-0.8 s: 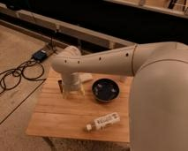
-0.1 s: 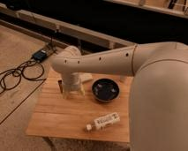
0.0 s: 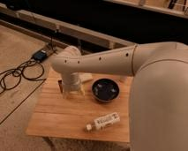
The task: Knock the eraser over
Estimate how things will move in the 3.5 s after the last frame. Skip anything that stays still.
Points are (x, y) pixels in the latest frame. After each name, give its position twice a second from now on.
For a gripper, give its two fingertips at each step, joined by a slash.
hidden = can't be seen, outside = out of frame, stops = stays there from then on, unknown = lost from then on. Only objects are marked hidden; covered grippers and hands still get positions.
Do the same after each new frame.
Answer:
robot's right gripper: (66, 99)/(84, 98) (66, 99)/(84, 98) (66, 99)/(84, 98) (66, 99)/(84, 98) (66, 99)/(84, 98) (65, 101)/(82, 98) (67, 96)/(83, 93) (67, 89)/(81, 87)

